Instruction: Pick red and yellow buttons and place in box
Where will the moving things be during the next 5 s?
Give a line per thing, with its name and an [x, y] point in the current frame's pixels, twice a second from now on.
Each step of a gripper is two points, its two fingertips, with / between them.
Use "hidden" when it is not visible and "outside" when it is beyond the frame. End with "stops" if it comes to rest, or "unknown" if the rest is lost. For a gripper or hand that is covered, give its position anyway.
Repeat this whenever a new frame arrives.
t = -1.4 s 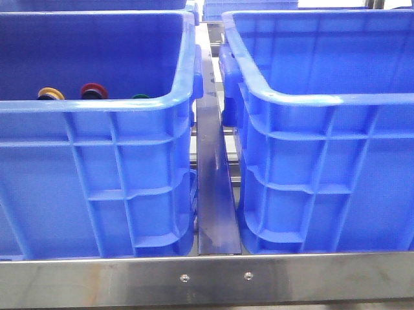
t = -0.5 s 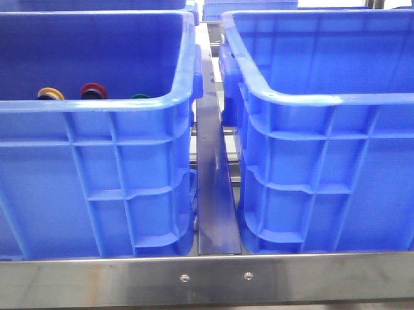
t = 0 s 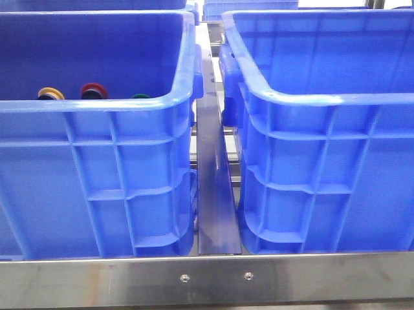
red push button: [94, 94] [94, 94] [94, 94] [94, 94] [94, 94] [94, 94] [95, 95] [97, 87] [91, 57] hidden hidden
left gripper: outside outside outside [13, 48]/[70, 39] [56, 89]/[113, 84] [66, 111]/[118, 108] [73, 117]/[110, 114] [82, 106]/[100, 103] [82, 72]/[102, 70] outside outside

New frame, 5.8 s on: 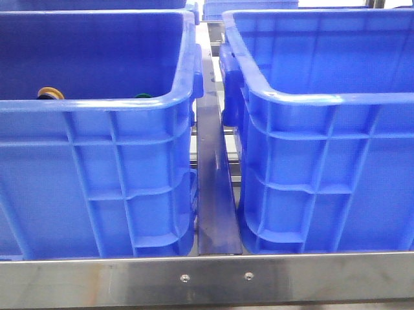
red push button: hidden hidden hidden hidden hidden hidden hidden hidden [367, 24] [343, 76] [338, 86]
right gripper: outside outside outside outside outside outside outside outside outside [328, 58]/[353, 60] [321, 75]/[346, 77]

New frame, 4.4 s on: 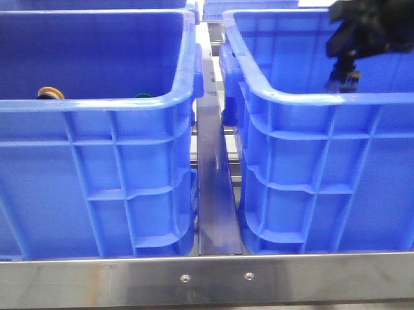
red push button: [344, 74] [339, 84] [335, 93] hidden [342, 89] stops
left gripper: outside outside outside outside outside outside outside outside outside [4, 59]/[41, 63] [9, 99]/[63, 105]
right gripper: [329, 54]/[354, 57] [323, 72]/[348, 74] [317, 89]/[343, 91] [323, 85]/[362, 85] [339, 52]/[393, 50] outside outside outside outside outside outside

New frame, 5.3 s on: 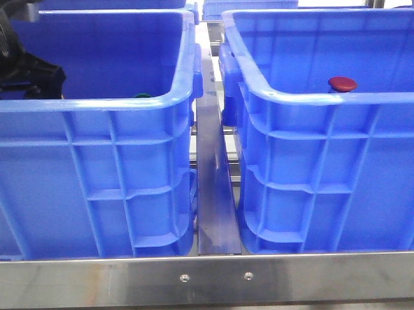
left gripper: [10, 118]/[57, 120] [29, 110]/[50, 111] outside outside outside outside outside outside outside outside outside

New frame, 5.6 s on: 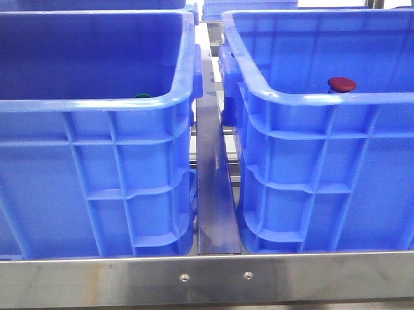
yellow push button: hidden hidden [412, 51] [409, 82] [406, 87] stops
right gripper: outside outside outside [398, 67]/[413, 68] [388, 78]/[413, 79] [383, 87]/[413, 88] [378, 91]/[413, 92] outside outside outside outside

